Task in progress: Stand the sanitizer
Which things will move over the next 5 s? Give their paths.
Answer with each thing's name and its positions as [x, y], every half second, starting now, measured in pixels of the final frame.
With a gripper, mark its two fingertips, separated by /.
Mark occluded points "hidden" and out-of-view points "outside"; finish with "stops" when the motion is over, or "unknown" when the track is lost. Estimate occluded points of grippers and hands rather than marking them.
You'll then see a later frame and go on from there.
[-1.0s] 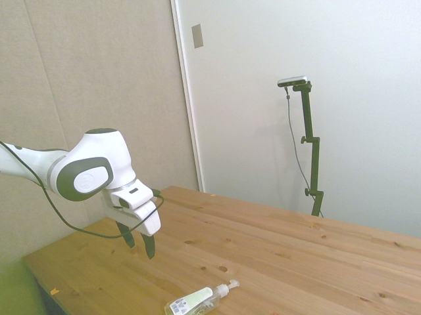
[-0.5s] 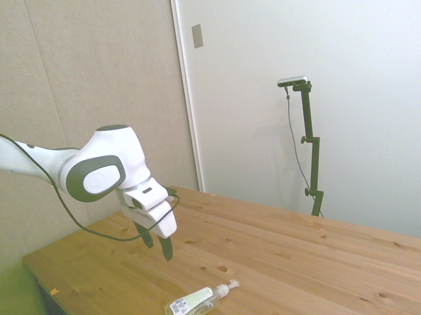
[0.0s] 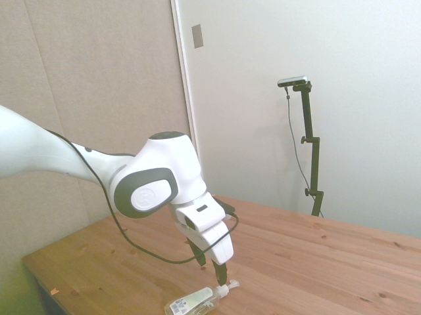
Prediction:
clear sanitizer pump bottle: [197, 302] [197, 302] [197, 302] [197, 302] [199, 300] [203, 296] [209, 273] [215, 243] [219, 236] [222, 230] [220, 230]
gripper: [221, 280]/[203, 262] [242, 292]/[223, 273] [243, 295]/[224, 277] [242, 295]/[225, 279] [238, 292]/[229, 283] [236, 286]/[234, 285] [235, 243]/[235, 243] [226, 209]/[226, 209] [223, 202]/[222, 202] stops

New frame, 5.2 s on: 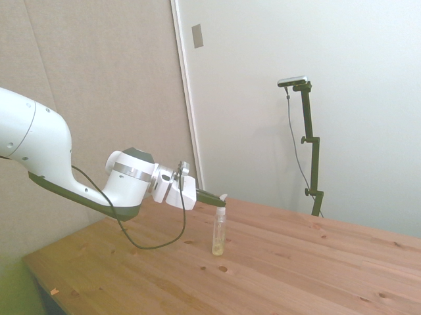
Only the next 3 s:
gripper: [222, 203]/[222, 202] [219, 203]/[218, 200] [215, 210]/[212, 202] [207, 215]/[202, 205] [199, 221]/[192, 212] [182, 236]/[170, 228] [154, 247]/[137, 241]

